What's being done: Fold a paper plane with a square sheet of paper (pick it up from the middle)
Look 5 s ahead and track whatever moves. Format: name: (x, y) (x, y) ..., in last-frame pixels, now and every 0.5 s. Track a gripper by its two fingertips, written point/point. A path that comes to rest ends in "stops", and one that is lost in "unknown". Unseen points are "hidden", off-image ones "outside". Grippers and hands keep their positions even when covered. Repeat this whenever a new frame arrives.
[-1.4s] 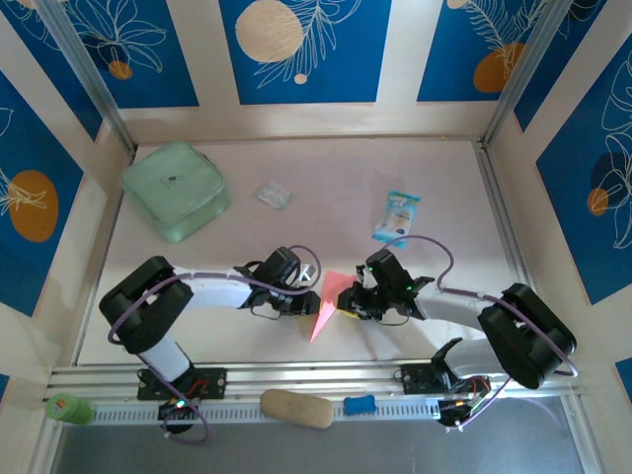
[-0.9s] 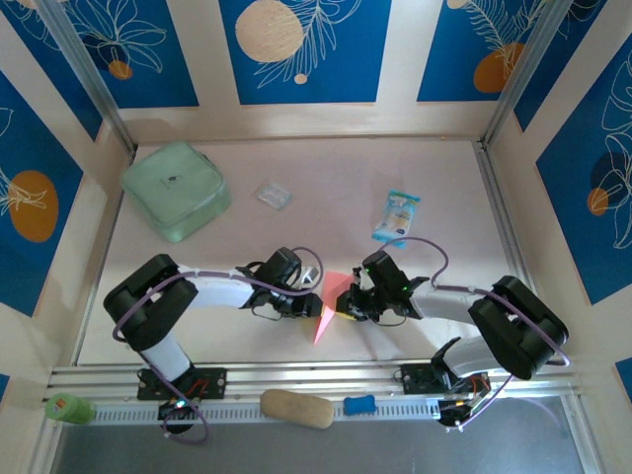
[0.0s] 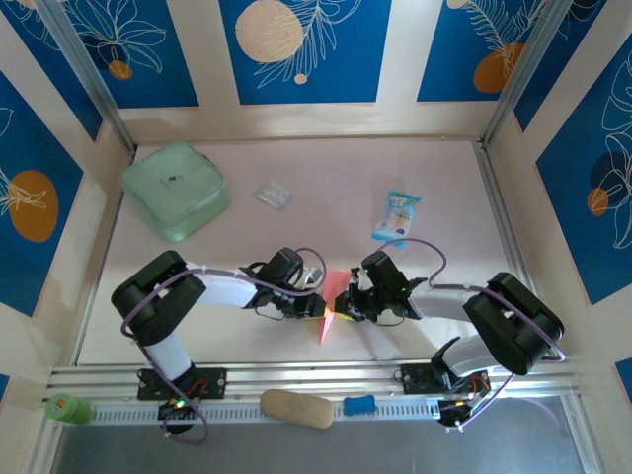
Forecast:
pink paper plane: (332, 297) (315, 294) (298, 292) (285, 290) (286, 290) (287, 290) (293, 287) (298, 284) stops
robot's left gripper: (323, 315)/(326, 315) (318, 308)/(318, 308) (283, 294)/(283, 294) (279, 299)/(280, 299) (280, 300)/(283, 301) (280, 303)/(284, 303) (284, 302)/(290, 303) (288, 298)/(296, 300) (286, 296)/(301, 298) (287, 295)/(303, 296) (282, 284)/(300, 284)
robot's right gripper: (334, 310)/(336, 311) (334, 310)/(337, 311) (337, 311)/(339, 312) (334, 306)/(336, 307) (335, 305)/(337, 307) (335, 305)/(338, 307) (335, 305)/(338, 307) (338, 301)/(341, 303) (351, 299)/(355, 301) (359, 298)/(363, 300) (372, 280)/(378, 284)

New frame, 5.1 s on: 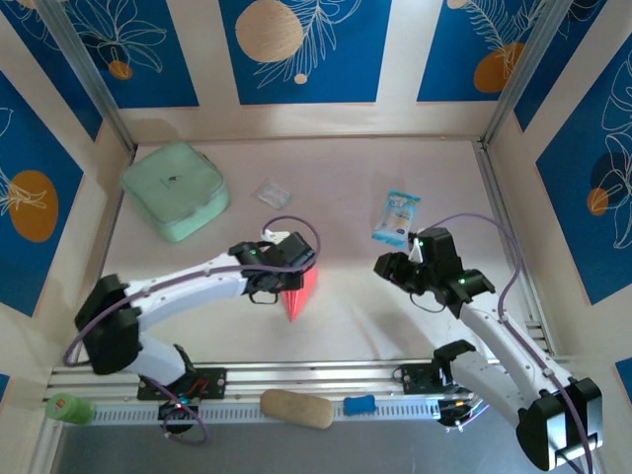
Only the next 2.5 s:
robot's left gripper: (273, 276)/(293, 275) (174, 251)/(212, 244) (179, 239)/(215, 239) (178, 228)/(213, 227) stops
robot's right gripper: (378, 267)/(389, 273) (405, 246)/(436, 247) (402, 223)/(429, 220) (400, 221)/(432, 220) stops

